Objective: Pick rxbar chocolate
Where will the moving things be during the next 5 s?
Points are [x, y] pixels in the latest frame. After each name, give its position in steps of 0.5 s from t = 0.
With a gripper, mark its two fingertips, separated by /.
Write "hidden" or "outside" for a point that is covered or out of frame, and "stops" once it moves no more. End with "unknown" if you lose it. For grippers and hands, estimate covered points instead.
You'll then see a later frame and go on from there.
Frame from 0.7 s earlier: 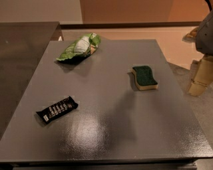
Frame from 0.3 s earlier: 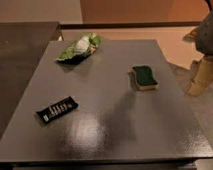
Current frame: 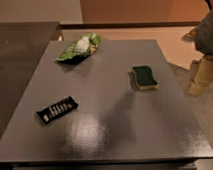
robot gripper: [191, 95]/[183, 40] [165, 102]/[155, 43] [137, 109]/[126, 50] [108, 118]/[96, 59] [86, 124]/[76, 68] [73, 127]/[65, 75] [73, 127]/[64, 80] [73, 123]/[64, 86] [69, 116]/[63, 95] [66, 110]/[62, 101] [66, 105]/[63, 98]

